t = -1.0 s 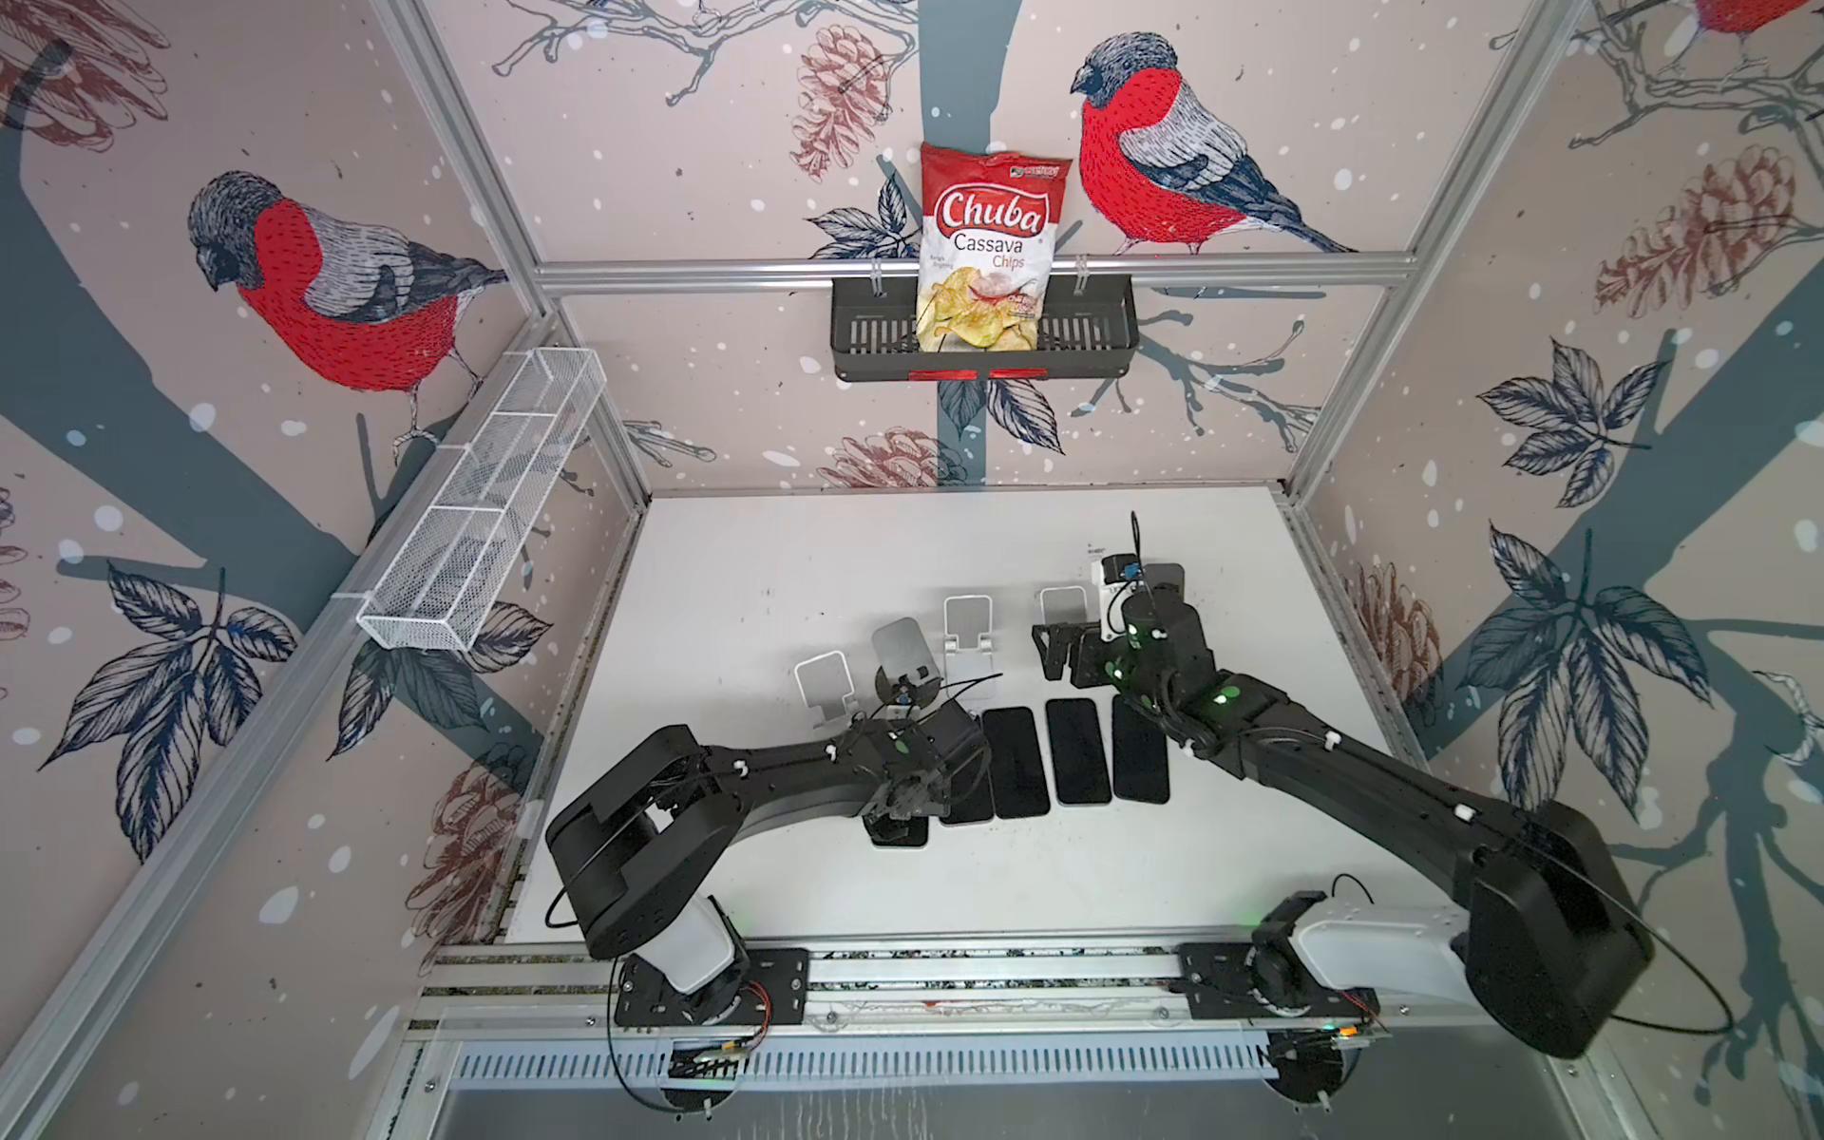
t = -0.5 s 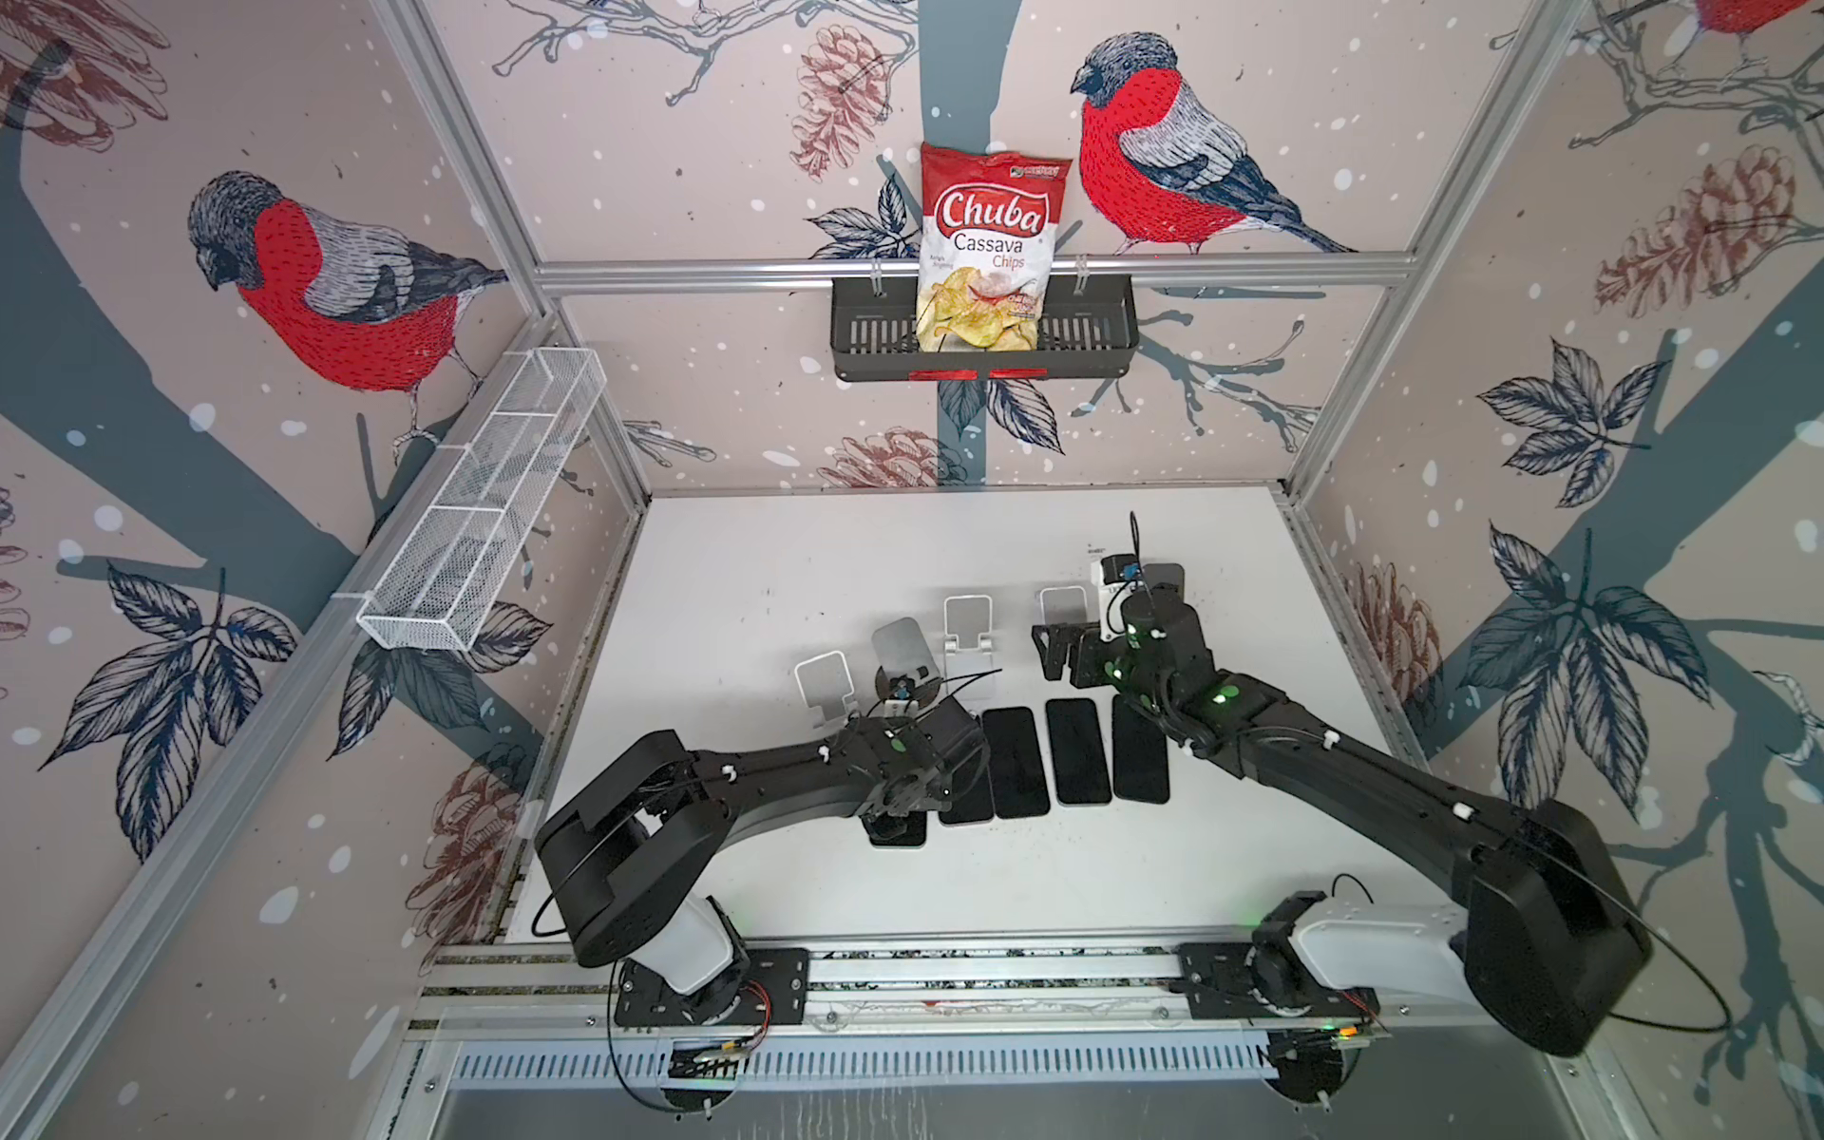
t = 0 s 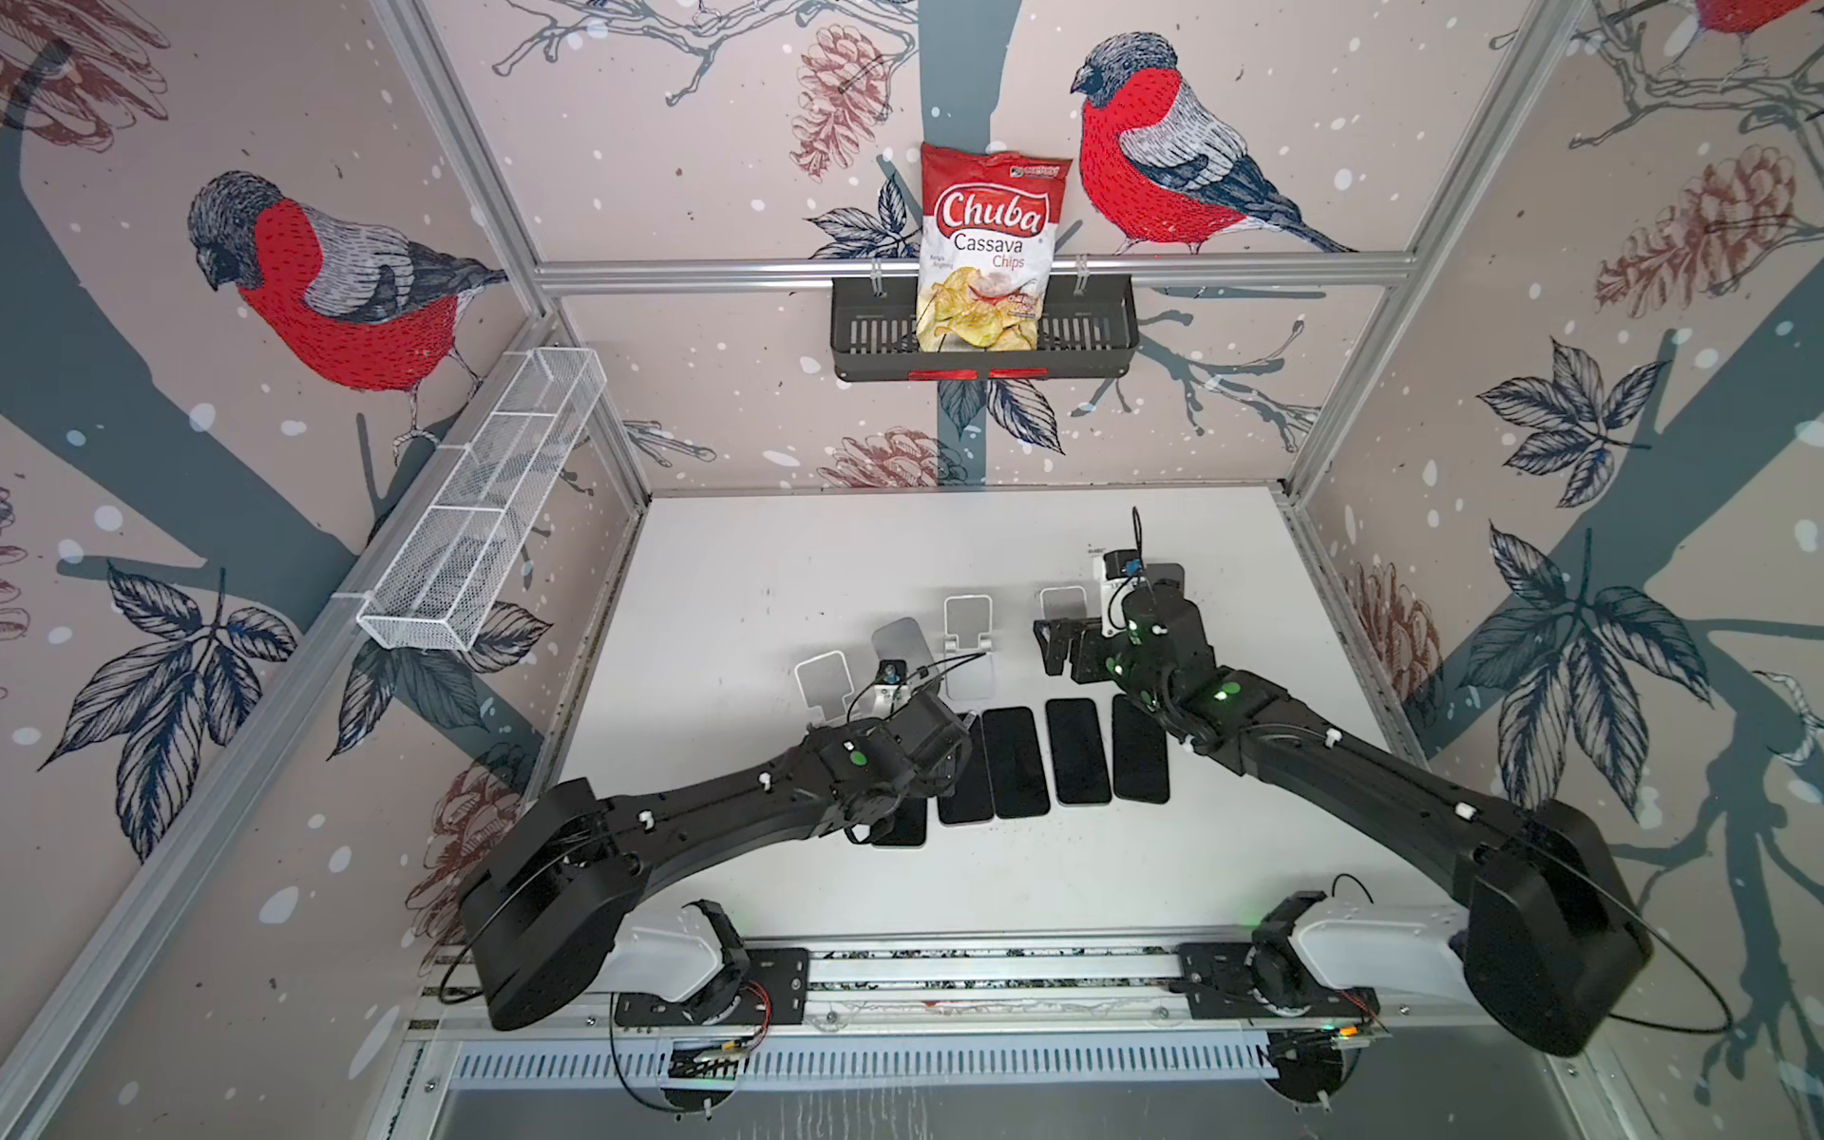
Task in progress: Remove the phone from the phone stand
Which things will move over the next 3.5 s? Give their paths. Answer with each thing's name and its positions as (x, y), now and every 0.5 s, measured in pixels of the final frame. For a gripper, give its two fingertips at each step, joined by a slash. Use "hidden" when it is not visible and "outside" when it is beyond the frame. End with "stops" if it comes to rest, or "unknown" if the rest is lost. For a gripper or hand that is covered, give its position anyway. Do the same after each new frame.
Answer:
robot's left gripper: (867, 750)/(940, 753) (824, 718)/(900, 709) (780, 712)/(855, 692) (712, 679)/(786, 645) (640, 683)/(710, 642) (654, 672)/(723, 643) (673, 654)/(742, 632) (683, 655)/(754, 637)
robot's right gripper: (1037, 625)/(1101, 620) (1042, 622)/(1108, 620) (1044, 620)/(1109, 618) (1098, 592)/(1166, 600) (1232, 615)/(1303, 649) (1239, 632)/(1311, 662) (1228, 627)/(1299, 651) (1228, 626)/(1299, 650)

